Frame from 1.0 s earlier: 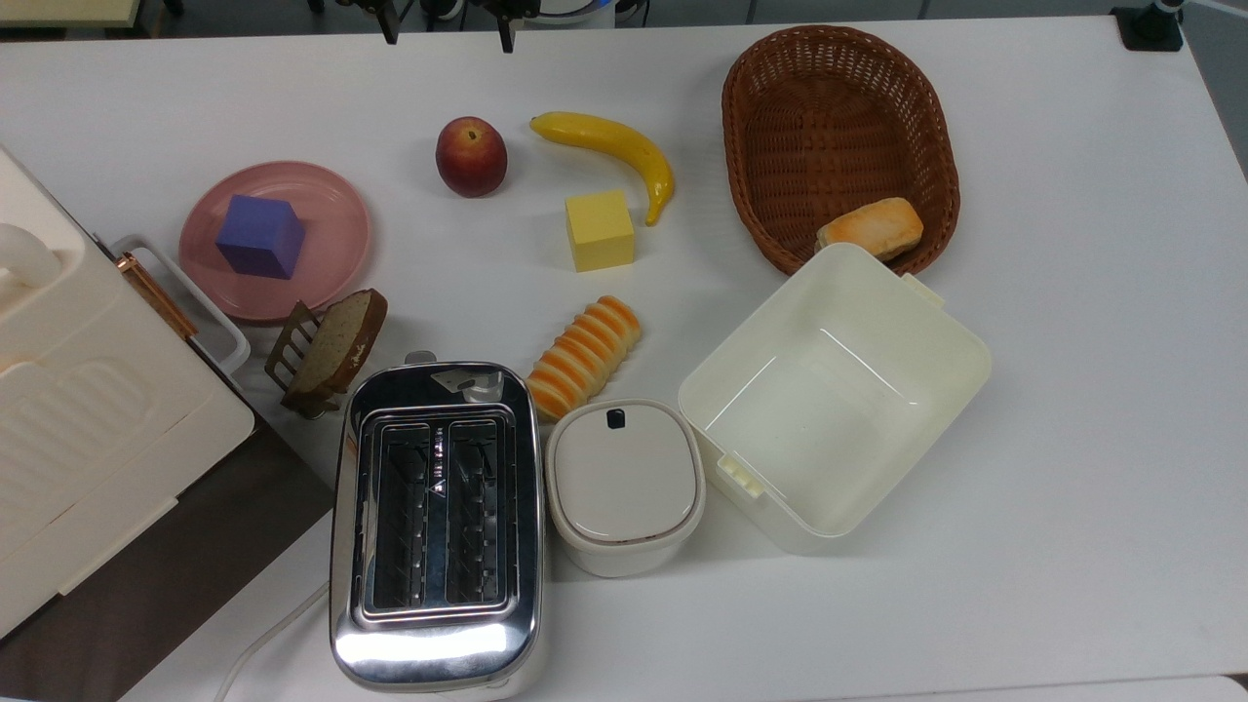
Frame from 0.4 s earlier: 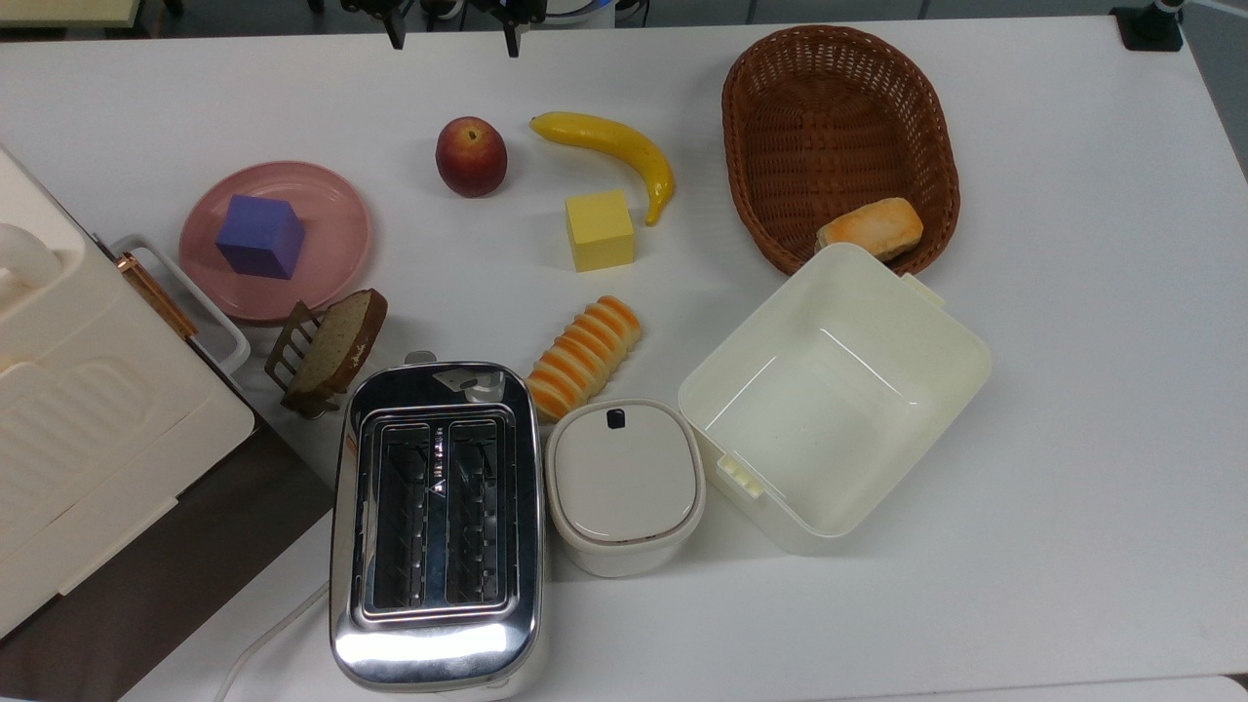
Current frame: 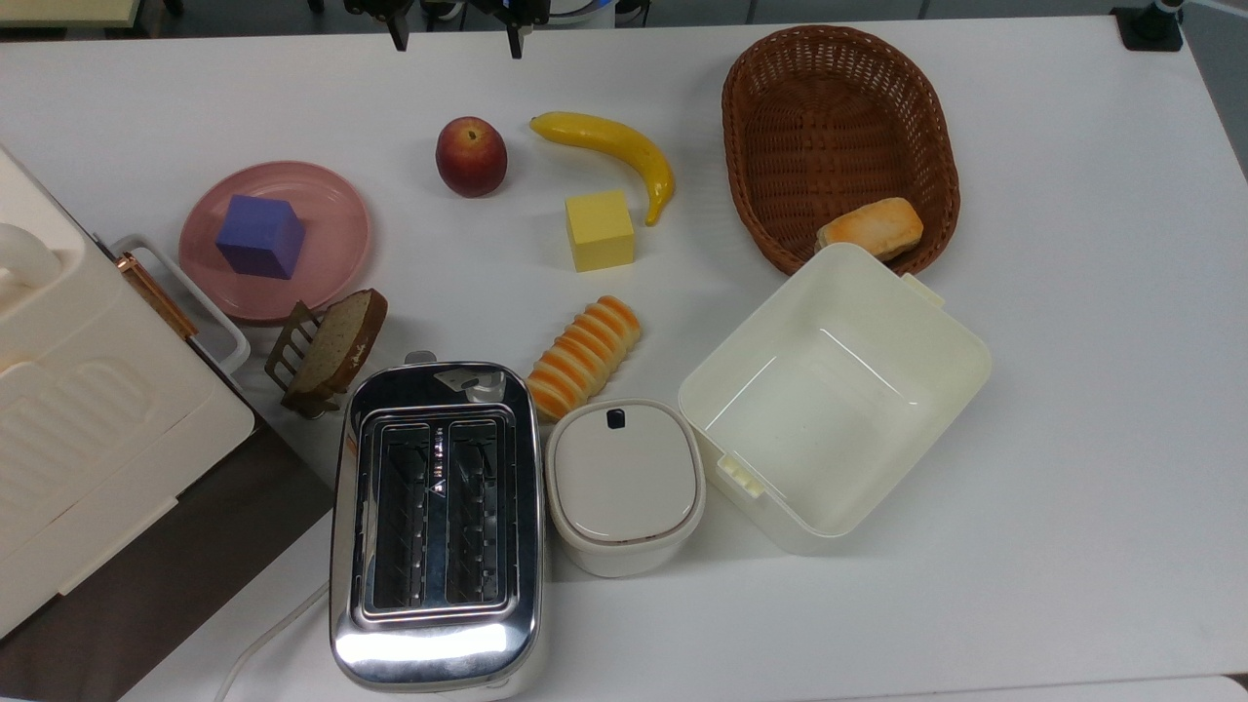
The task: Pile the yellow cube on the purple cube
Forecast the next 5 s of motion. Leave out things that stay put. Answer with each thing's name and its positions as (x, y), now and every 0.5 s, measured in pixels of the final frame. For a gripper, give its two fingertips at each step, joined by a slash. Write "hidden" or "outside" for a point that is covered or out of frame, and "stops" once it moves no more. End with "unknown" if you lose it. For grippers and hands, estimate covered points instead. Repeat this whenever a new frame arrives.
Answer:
yellow cube: (601, 230) (601, 230) (601, 230) (601, 230) (601, 230) (601, 230) (600, 230) (595, 232) (593, 234) (519, 204) (377, 173)
gripper: (407, 43)/(512, 51) (477, 98)/(577, 98) (515, 139)/(608, 137) (544, 157)/(631, 152) (553, 198)/(635, 199) (550, 205)/(631, 205) (557, 213)/(637, 212) (566, 229)/(620, 230) (568, 229)/(618, 232) (490, 193)/(544, 205) (347, 160)/(402, 181)

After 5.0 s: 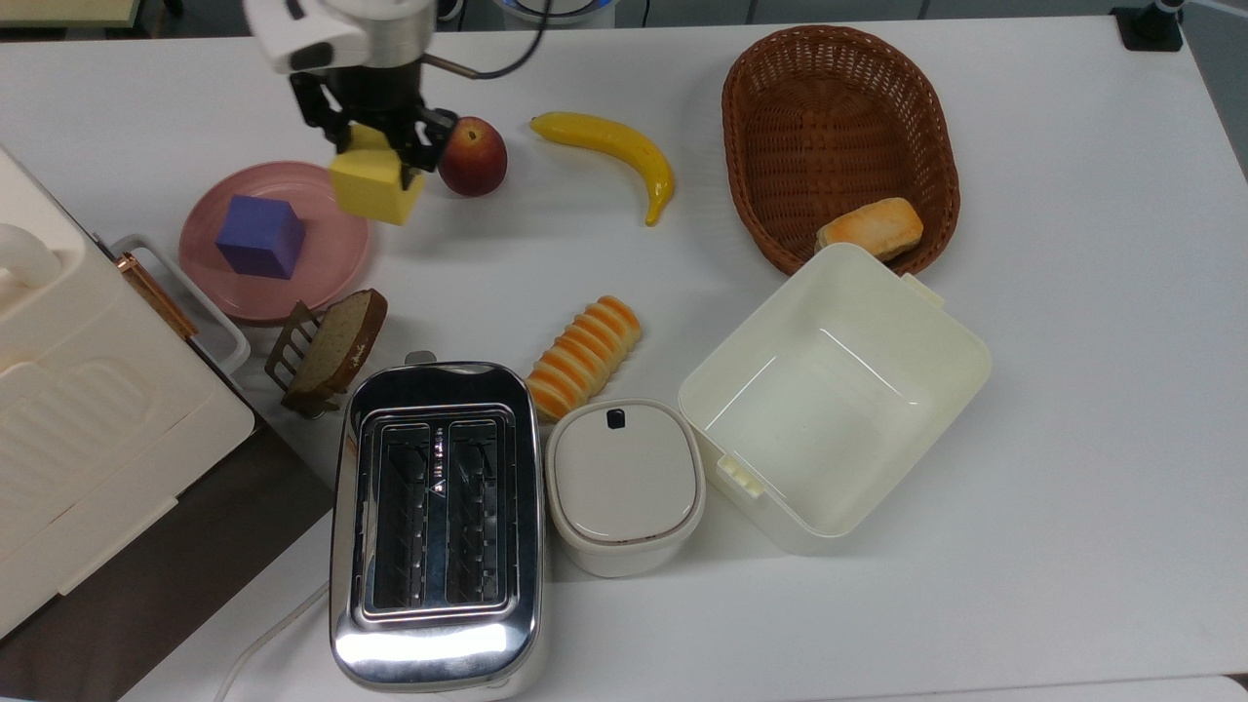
yellow cube: (380, 174) (319, 162) (257, 172) (245, 186) (246, 198) stops
gripper: (352, 161)/(407, 182) (288, 144)/(341, 169) (231, 154)/(283, 180) (219, 169)/(269, 195) (223, 178)/(272, 203) (217, 179)/(267, 204) (216, 185)/(265, 210) (197, 176)/(276, 214) (181, 73)/(269, 116) (345, 70)/(446, 95) (401, 73)/(503, 94)

